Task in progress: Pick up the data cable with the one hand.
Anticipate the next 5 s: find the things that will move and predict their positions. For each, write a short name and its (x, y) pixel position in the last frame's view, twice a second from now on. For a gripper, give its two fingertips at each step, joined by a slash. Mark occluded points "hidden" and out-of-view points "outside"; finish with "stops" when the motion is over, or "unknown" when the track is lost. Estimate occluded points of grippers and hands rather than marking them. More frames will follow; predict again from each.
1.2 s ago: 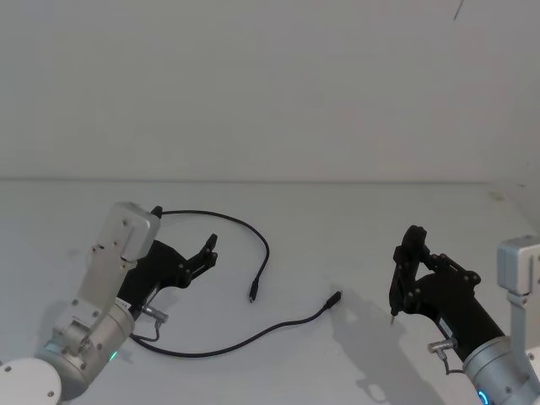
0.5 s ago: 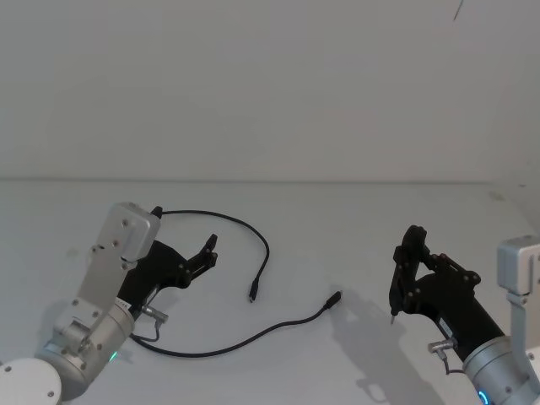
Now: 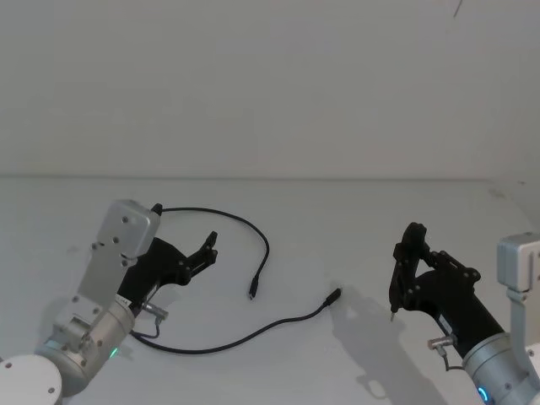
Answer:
black test pen: (405, 270) (405, 270) (405, 270) (405, 270) (405, 270) (405, 270) (405, 270) (405, 270) (405, 270) (405, 269) (406, 258)
robot's left gripper: (162, 206)/(215, 235) (171, 209)/(222, 241) (193, 226)/(237, 264) (221, 256)/(257, 298) (240, 278)/(274, 320) (249, 290)/(283, 329) (255, 301)/(290, 339) (255, 308)/(291, 345) (261, 317)/(285, 341) (268, 326)/(274, 333) (270, 322)/(273, 324)

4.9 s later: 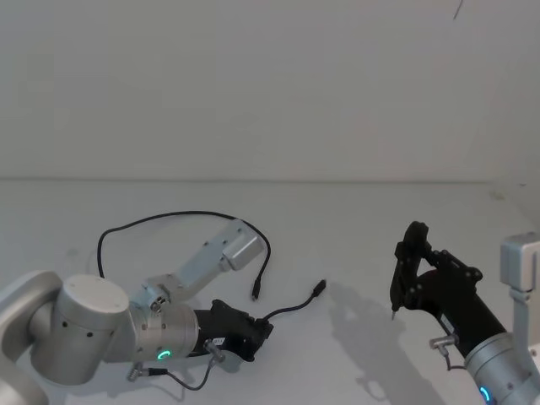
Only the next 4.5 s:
black data cable: (202, 280) (200, 270) (199, 263) stops
black test pen: (406, 266) (406, 225) (400, 193) (394, 173) (386, 172) (377, 176) (369, 180) (367, 183) (365, 186) (364, 188)
robot's left gripper: (269, 325)/(272, 327) (268, 305)/(270, 308) (262, 295)/(264, 298) (261, 292)/(262, 295) stops
robot's right gripper: (402, 243)/(418, 239) (404, 201)/(421, 197) (398, 169)/(415, 165) (392, 149)/(409, 145) (382, 146)/(398, 142) (371, 149)/(387, 146) (367, 154)/(382, 150) (364, 156)/(379, 153) (361, 161)/(377, 158) (362, 162)/(377, 159)

